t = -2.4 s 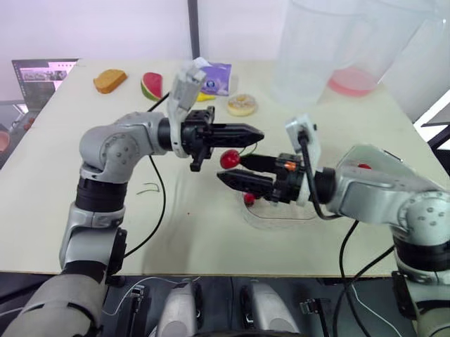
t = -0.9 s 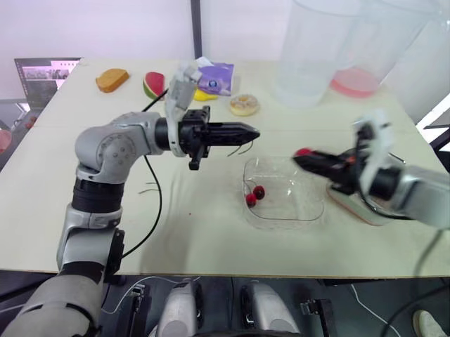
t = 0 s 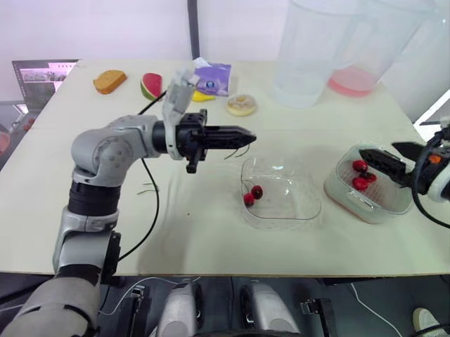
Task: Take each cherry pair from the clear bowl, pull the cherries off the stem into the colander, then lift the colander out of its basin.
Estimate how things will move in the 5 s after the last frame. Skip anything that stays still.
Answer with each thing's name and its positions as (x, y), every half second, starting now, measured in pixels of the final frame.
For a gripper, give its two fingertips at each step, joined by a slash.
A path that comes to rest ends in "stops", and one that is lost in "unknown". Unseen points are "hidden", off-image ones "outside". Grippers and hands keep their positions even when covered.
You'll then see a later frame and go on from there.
green forked cherry stem: (240, 149) (183, 176) (150, 180) (156, 194) stops
red cherry: (258, 192) (258, 192) (258, 192) (258, 192) (258, 192) (258, 192) (258, 192) (257, 191) (259, 188) (262, 180) (271, 156)
red cherry: (250, 199) (250, 199) (250, 199) (250, 199) (250, 199) (250, 199) (250, 199) (250, 199) (248, 194) (248, 187) (250, 159)
green forked cherry stem: (248, 186) (248, 186) (248, 186) (248, 186) (248, 186) (248, 186) (248, 186) (247, 185) (250, 180) (253, 171) (264, 140)
left gripper: (256, 136)/(256, 139) (197, 166)/(197, 168) (164, 171)/(164, 173) (169, 148)/(177, 171) (185, 150)/(191, 181) (197, 166)/(199, 200) (201, 164)/(203, 199) (201, 164)/(204, 197) (200, 163)/(204, 196) (202, 160)/(205, 193) (219, 135)/(226, 162)
right gripper: (391, 144)/(359, 151) (288, 176)/(271, 213) (293, 175)/(278, 209) (300, 174)/(283, 207) (305, 175)/(289, 206) (298, 176)/(283, 206) (271, 180)/(259, 203) (268, 180)/(256, 200) (263, 184)/(256, 192) (266, 177)/(259, 185) (274, 151)/(265, 160)

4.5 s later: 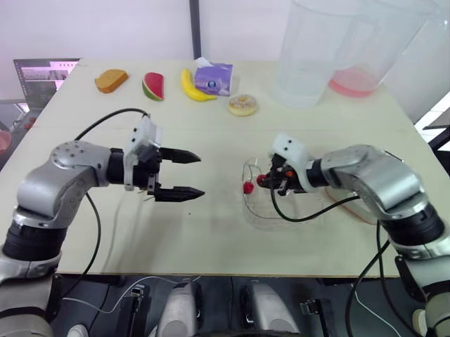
red cherry: (262, 180) (271, 156) (264, 157) (261, 156) (259, 157) (260, 160) (260, 161) (260, 161) (257, 162) (237, 168) (232, 164)
red cherry: (248, 187) (250, 159) (248, 171) (244, 165) (240, 162) (236, 166) (239, 167) (243, 168) (239, 172) (219, 173) (212, 164)
green forked cherry stem: (253, 171) (264, 140) (257, 147) (255, 143) (253, 140) (251, 146) (252, 148) (253, 149) (250, 151) (234, 154) (229, 148)
left gripper: (202, 160)/(205, 193) (219, 135)/(226, 162) (243, 130)/(251, 142) (251, 133)/(256, 139) (257, 135)/(259, 138) (255, 136)/(257, 138) (258, 135)/(259, 138) (260, 135)/(262, 137) (258, 136)/(259, 138) (246, 145)/(247, 147) (245, 143)/(245, 146)
right gripper: (266, 177)/(259, 185) (274, 151)/(265, 160) (266, 153)/(259, 161) (265, 152)/(257, 161) (263, 152)/(256, 161) (263, 155)/(256, 164) (263, 156)/(256, 165) (264, 157)/(257, 166) (266, 155)/(256, 169) (272, 148)/(255, 185) (239, 145)/(223, 176)

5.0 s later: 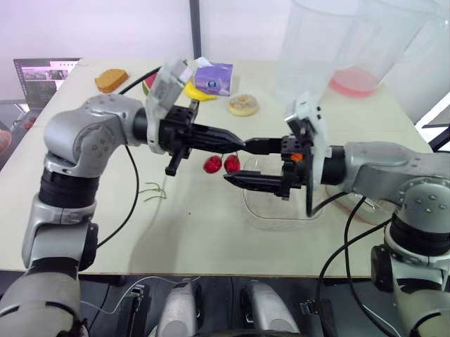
red cherry: (232, 164) (236, 161) (253, 163) (269, 165) (376, 173) (348, 182) hidden hidden hidden (345, 173) (345, 174)
red cherry: (212, 164) (217, 161) (218, 159) (218, 156) (218, 158) (220, 158) (223, 157) (229, 166) (234, 175) (285, 176) (358, 176)
green forked cherry stem: (229, 148) (233, 145) (233, 143) (233, 142) (231, 144) (233, 144) (238, 142) (237, 143) stops
left gripper: (245, 143)/(245, 146) (247, 138)/(247, 141) (248, 134)/(248, 137) (249, 129)/(249, 132) (249, 130)/(249, 133) (251, 130)/(251, 133) (255, 128)/(255, 131) stops
right gripper: (239, 145)/(223, 176) (236, 145)/(222, 172) (252, 152)/(242, 170) (269, 159)/(262, 169) (373, 169)/(367, 176) (367, 136)/(337, 146) (233, 152)/(215, 175) (235, 162)/(221, 179) (236, 172)/(226, 182) (285, 172)/(277, 178) (362, 170)/(353, 174)

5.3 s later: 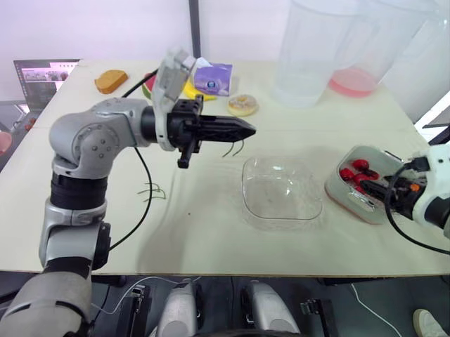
red cherry: (366, 173) (366, 173) (366, 173) (366, 173) (366, 173) (366, 173) (366, 173) (365, 173) (365, 170) (364, 167) (364, 164)
red cherry: (347, 175) (348, 174) (350, 172) (352, 172) (354, 171) (355, 171) (355, 171) (355, 171) (357, 168) (359, 166) (362, 163)
red cherry: (362, 187) (354, 184) (346, 180) (343, 178) (343, 178) (342, 178) (341, 179) (341, 178) (343, 175) (346, 171) (349, 167)
green forked cherry stem: (235, 145) (201, 152) (168, 159) (156, 169) (157, 181) (159, 191) stops
pale green colander: (373, 180) (373, 180) (373, 180) (373, 180) (373, 180) (373, 180) (373, 180) (373, 180) (373, 177) (374, 174) (375, 170)
red cherry: (360, 166) (360, 166) (360, 166) (360, 166) (360, 166) (360, 166) (360, 166) (361, 165) (363, 163) (366, 161) (369, 158)
red cherry: (361, 179) (362, 180) (364, 181) (365, 182) (365, 182) (366, 182) (366, 182) (366, 181) (369, 179) (371, 177) (374, 174)
dark red cherry: (372, 175) (372, 175) (372, 175) (372, 175) (372, 175) (372, 175) (372, 175) (372, 174) (374, 172) (377, 169) (379, 166)
left gripper: (256, 129)/(256, 132) (220, 138)/(220, 140) (183, 146)/(183, 148) (170, 151)/(171, 161) (172, 154)/(174, 177) (177, 159)/(179, 193) (193, 173)/(193, 212) (205, 184)/(205, 227) (206, 182)/(207, 224) (207, 181)/(209, 221) (208, 179)/(211, 218)
right gripper: (370, 179)/(359, 183) (344, 184)/(332, 201) (318, 188)/(304, 220) (315, 188)/(299, 222) (327, 184)/(308, 215) (341, 182)/(319, 209) (364, 188)/(339, 212) (381, 192)/(355, 213) (374, 193)/(355, 208) (368, 193)/(355, 203) (363, 192)/(355, 198)

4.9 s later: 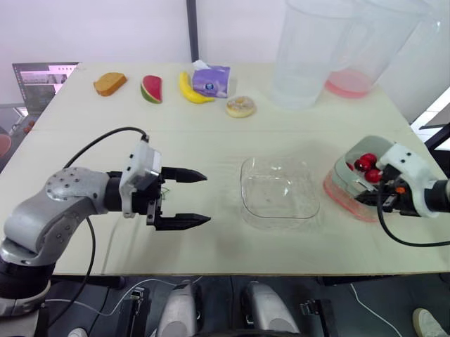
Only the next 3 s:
red cherry: (363, 165) (366, 158) (354, 145) (337, 131) (321, 117) (316, 124) (311, 131)
red cherry: (361, 164) (365, 157) (353, 145) (336, 131) (320, 117) (315, 124) (310, 131)
red cherry: (348, 168) (352, 161) (340, 148) (323, 133) (307, 117) (302, 125) (297, 133)
pale green colander: (375, 171) (378, 165) (364, 151) (346, 134) (328, 118) (324, 125) (319, 133)
red cherry: (368, 159) (373, 151) (360, 139) (343, 125) (326, 111) (321, 119) (316, 127)
red cherry: (373, 176) (378, 168) (365, 156) (347, 141) (330, 127) (324, 134) (319, 140)
left gripper: (207, 179)/(211, 218) (208, 177)/(212, 217) (208, 174)/(212, 213) (209, 172)/(213, 209) (209, 169)/(214, 205) (208, 167)/(214, 203) (206, 165)/(214, 200)
right gripper: (362, 193)/(354, 199) (365, 189)/(358, 194) (351, 175)/(345, 180) (332, 158)/(326, 163) (314, 142)/(308, 146) (319, 128)/(306, 141) (325, 114)/(304, 135)

